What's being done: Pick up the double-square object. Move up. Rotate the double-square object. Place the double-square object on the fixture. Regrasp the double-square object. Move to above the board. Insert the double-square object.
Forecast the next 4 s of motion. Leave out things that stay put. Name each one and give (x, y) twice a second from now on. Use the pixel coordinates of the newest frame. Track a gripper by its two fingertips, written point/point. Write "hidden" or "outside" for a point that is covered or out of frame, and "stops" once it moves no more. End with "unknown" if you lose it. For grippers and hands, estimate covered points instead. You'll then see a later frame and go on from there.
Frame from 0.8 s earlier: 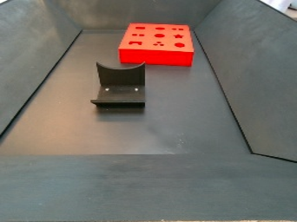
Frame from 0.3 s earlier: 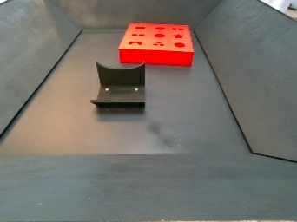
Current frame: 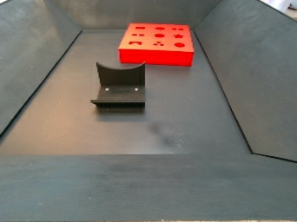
red double-square peg: hidden hidden hidden hidden (138, 6) (138, 13) (138, 18) (137, 24) (134, 33)
gripper: outside outside outside outside (131, 2)/(142, 2) (130, 8)/(142, 8) (132, 15)/(143, 15) (130, 18)/(141, 18) (127, 31)/(138, 31)

